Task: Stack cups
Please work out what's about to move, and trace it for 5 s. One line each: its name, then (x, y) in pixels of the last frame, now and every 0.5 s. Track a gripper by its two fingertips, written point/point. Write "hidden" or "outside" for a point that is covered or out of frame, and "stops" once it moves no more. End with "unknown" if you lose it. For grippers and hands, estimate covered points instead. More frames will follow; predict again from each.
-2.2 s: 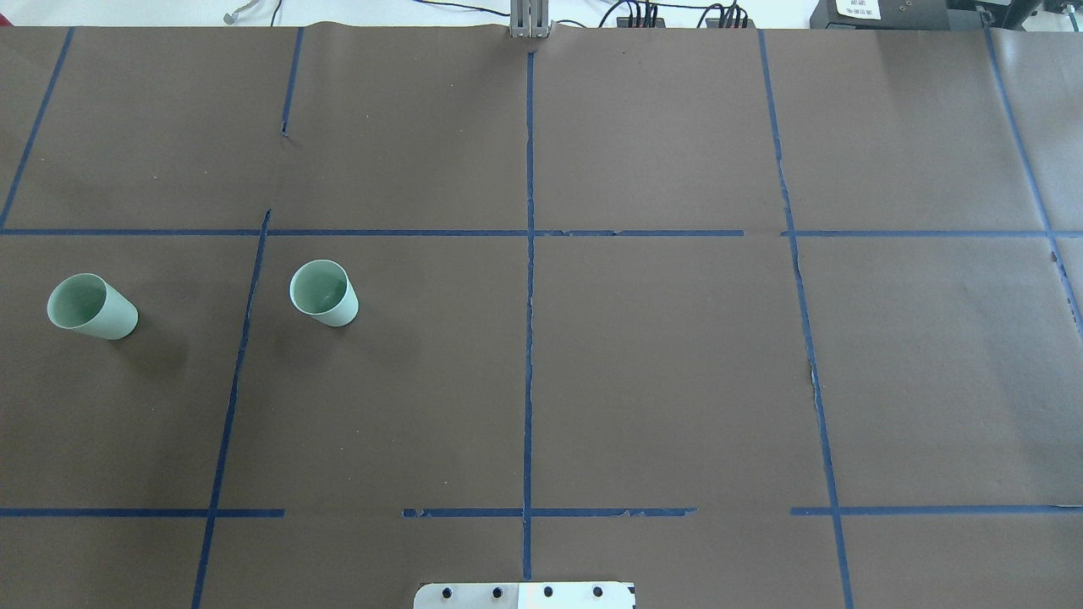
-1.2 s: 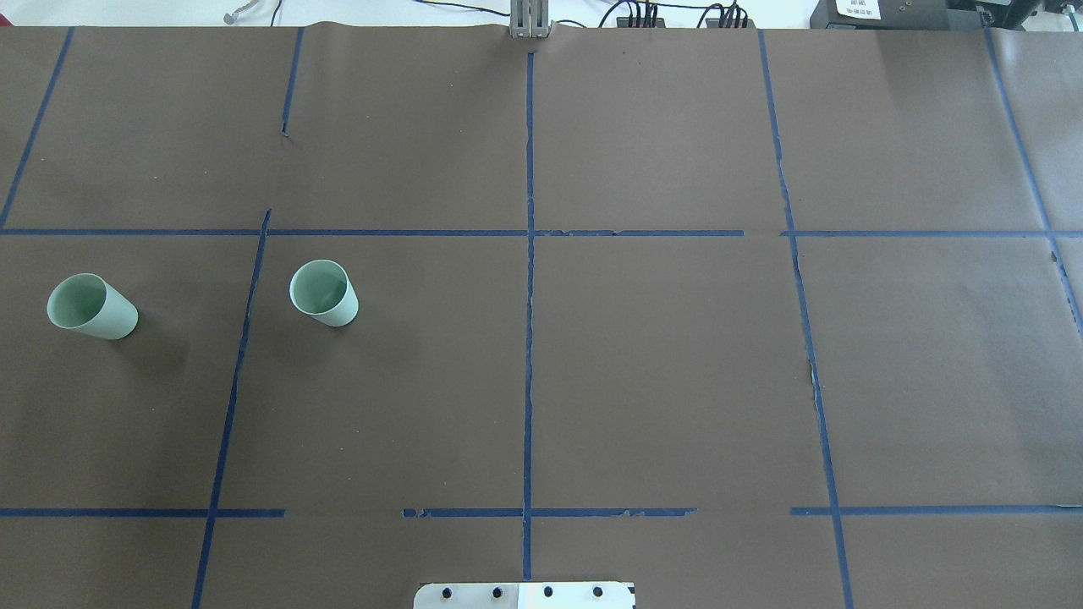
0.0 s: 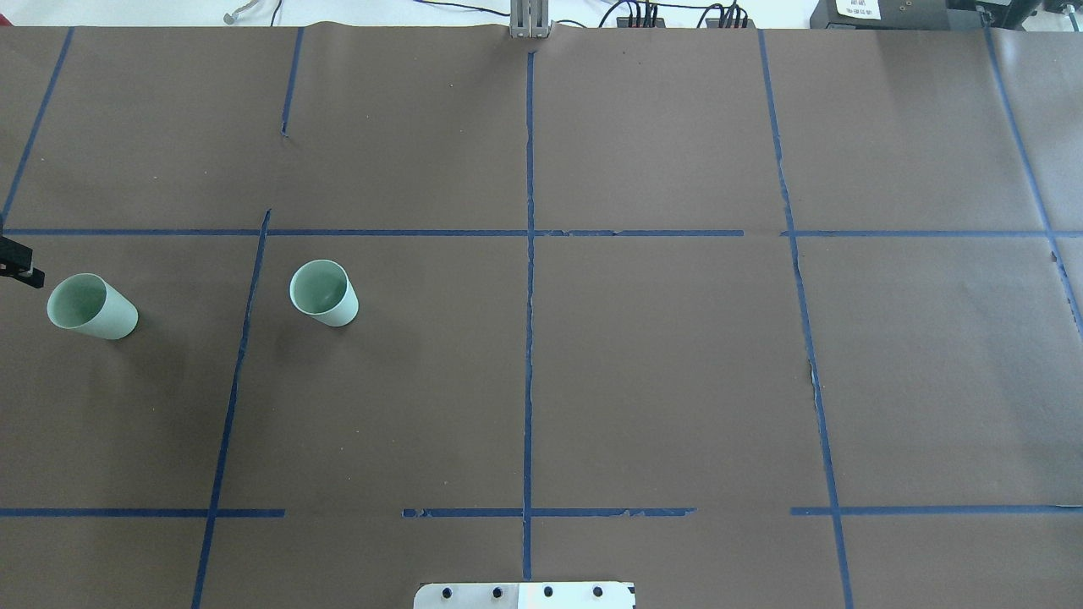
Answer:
mint green cup: (91, 306) (91, 306) (91, 306) (98, 300) (138, 289) (208, 278) (272, 270) (301, 266) (301, 263) (318, 288) (318, 288)
robot's left gripper: outside/(38, 281) outside/(64, 302) (11, 314)/(73, 308) (45, 311)/(65, 309) (79, 281)/(80, 280) (150, 277)/(151, 276) (258, 288)/(260, 287) (268, 283)/(270, 282) (269, 280)/(271, 279) (256, 288)/(284, 271) (182, 260)/(253, 236)

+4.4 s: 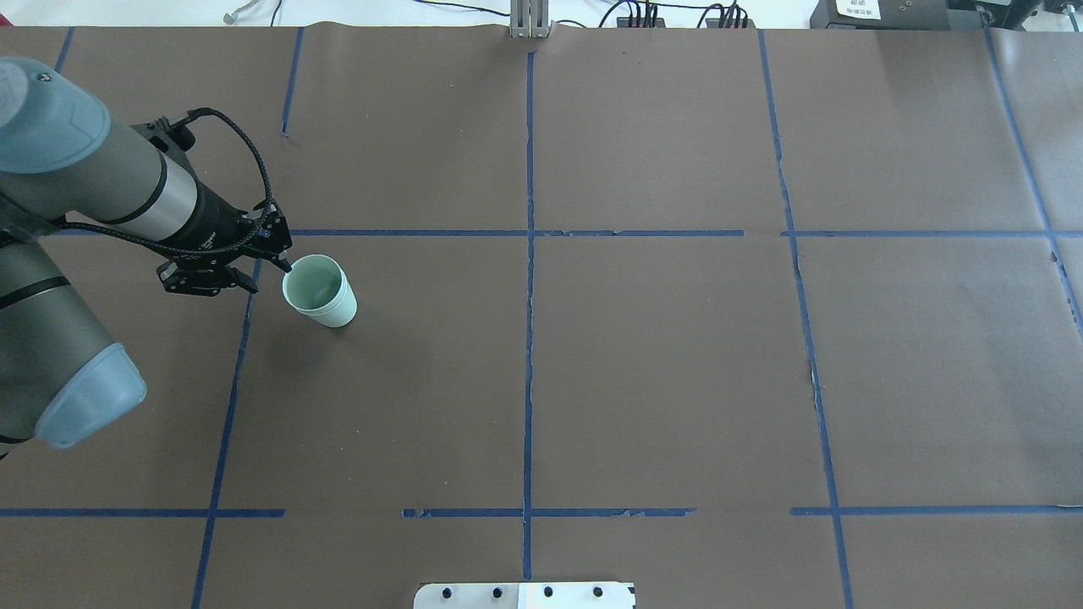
robot's left gripper: (257, 287)/(283, 272) (199, 268)/(268, 242) outside/(50, 215) outside outside outside outside outside outside outside outside

